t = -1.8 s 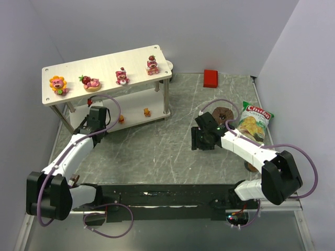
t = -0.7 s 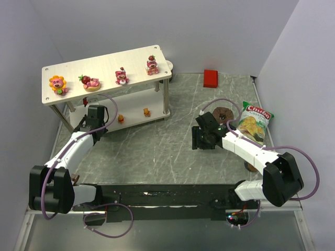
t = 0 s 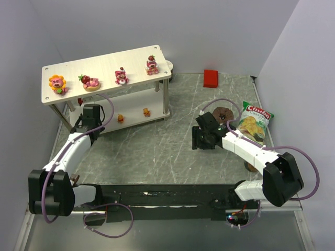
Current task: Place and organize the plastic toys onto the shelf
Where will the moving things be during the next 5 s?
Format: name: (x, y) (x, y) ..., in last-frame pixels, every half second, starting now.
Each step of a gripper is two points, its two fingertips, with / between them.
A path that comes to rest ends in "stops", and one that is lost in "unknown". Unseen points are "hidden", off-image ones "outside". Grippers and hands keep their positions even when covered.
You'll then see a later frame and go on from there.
robot's left gripper: (92, 127)/(96, 126) (93, 127)/(97, 125) (94, 123)/(98, 122) (95, 123)/(100, 122) (93, 126)/(101, 124) (91, 127)/(99, 125) (89, 127)/(100, 125) (96, 134)/(109, 130) (114, 125)/(125, 124) (111, 122)/(122, 123) (114, 116)/(123, 118)

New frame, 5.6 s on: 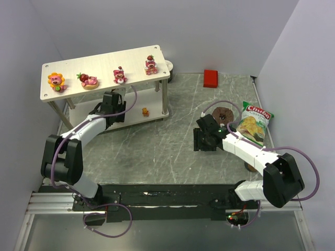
robot's left gripper: (114, 115)/(122, 117) (117, 116)/(121, 116) (114, 116)/(118, 115) (114, 116)/(118, 115) (114, 117)/(119, 116) (110, 121)/(119, 118) (110, 122)/(122, 118) (110, 125)/(123, 121) (112, 127)/(123, 123) (114, 134)/(131, 130) (97, 136)/(114, 131)
robot's right gripper: (195, 149)/(205, 149) (195, 149)/(205, 149) (195, 149)/(205, 149) (195, 149)/(205, 149) (195, 150)/(205, 150) (195, 150)/(205, 150) (195, 150)/(205, 150) (195, 150)/(205, 150) (195, 150)/(205, 150) (194, 147)/(205, 148) (195, 136)/(207, 137)

